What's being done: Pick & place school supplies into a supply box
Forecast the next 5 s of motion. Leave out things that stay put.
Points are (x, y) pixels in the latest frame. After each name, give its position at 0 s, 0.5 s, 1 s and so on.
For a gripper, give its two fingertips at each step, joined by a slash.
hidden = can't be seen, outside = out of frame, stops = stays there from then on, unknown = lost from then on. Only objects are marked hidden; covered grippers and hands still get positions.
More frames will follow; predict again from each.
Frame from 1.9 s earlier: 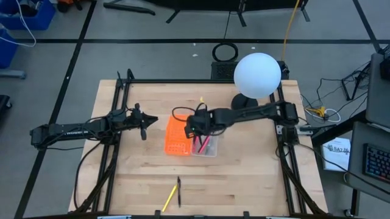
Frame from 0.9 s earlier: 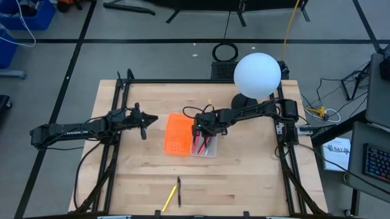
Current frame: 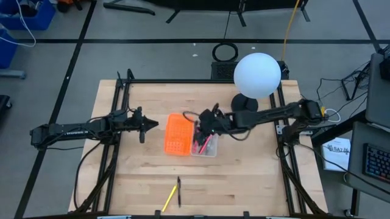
yellow pen: (169, 198) (169, 198) (169, 198) (169, 198) (169, 198) (169, 198) hidden (169, 198) (169, 198) (170, 194) (172, 189)
robot's left gripper: (159, 123)/(159, 124) (159, 128)/(159, 130) (159, 128)/(159, 130) (159, 123)/(160, 125) (158, 127)/(158, 127) (166, 170)/(166, 170) (167, 190)/(169, 192) (164, 200)/(171, 206) (164, 198)/(170, 204) (163, 197)/(164, 197) (164, 195)/(165, 196)
robot's right gripper: (196, 128)/(198, 125) (201, 145)/(201, 145) (232, 128)/(232, 128) (243, 131)/(243, 131) stops

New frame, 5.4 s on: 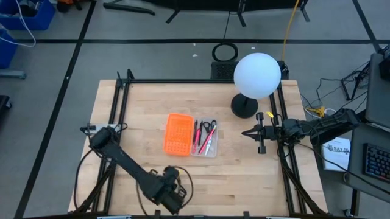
yellow pen: (172, 185) (196, 146) (201, 136) stops
robot's left gripper: (168, 183)/(169, 183) (197, 149)/(198, 150) (197, 140)/(198, 140) (199, 138)/(200, 138) (200, 139)/(203, 140) (200, 121)/(201, 124) (169, 115)/(169, 116) (162, 128)/(162, 128) (153, 129)/(153, 129) (155, 128)/(155, 128) (154, 121)/(155, 122)
robot's right gripper: (242, 132)/(242, 132) (243, 131)/(243, 131) (242, 132)/(242, 132) (242, 132)/(242, 132) (242, 132)/(242, 132) (242, 132)/(242, 132) (242, 132)/(242, 132) (243, 132)/(243, 132) (243, 132)/(243, 132) (239, 132)/(239, 132) (204, 148)/(204, 148)

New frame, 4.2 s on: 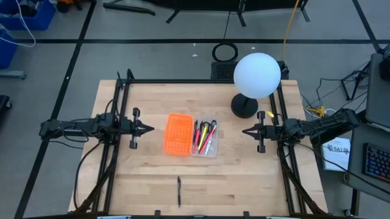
robot's right gripper: (243, 130)/(243, 130) (229, 137)/(229, 137) (189, 156)/(189, 156) (168, 184)/(168, 184) (176, 187)/(177, 186) (178, 186)/(185, 185) (180, 184)/(185, 180) (186, 160)/(187, 157) (217, 137)/(217, 137) (238, 136)/(238, 136) (239, 144)/(239, 144)

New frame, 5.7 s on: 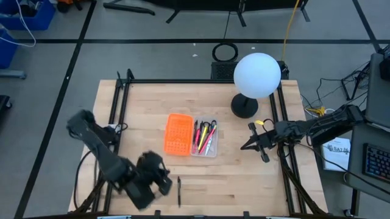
black pen: (179, 192) (179, 192) hidden hidden hidden hidden hidden hidden (205, 137) stops
robot's left gripper: (170, 171)/(170, 171) (180, 207)/(180, 207) (180, 198)/(185, 199) (171, 191)/(180, 194) (176, 194)/(183, 196) (182, 196)/(183, 197) (193, 178)/(194, 178) (201, 140)/(202, 140) (203, 136)/(204, 136) (199, 139)/(204, 142) (206, 139)/(207, 143)

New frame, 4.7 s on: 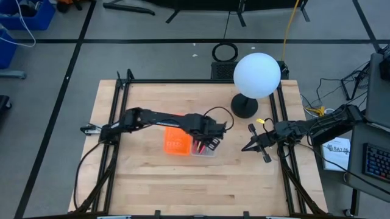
robot's left gripper: (199, 135)/(205, 140) (198, 150)/(198, 150) (182, 140)/(182, 140) (167, 127)/(167, 127) (161, 131)/(161, 131) (160, 128)/(160, 128) (151, 129)/(151, 129) (153, 129)/(153, 129) (155, 134)/(155, 134) stops
robot's right gripper: (242, 149)/(242, 149) (246, 152)/(246, 152) (245, 144)/(245, 144) (246, 137)/(246, 137) (247, 132)/(247, 132) (248, 132)/(248, 132) (249, 131)/(249, 131) (246, 130)/(246, 130) stops

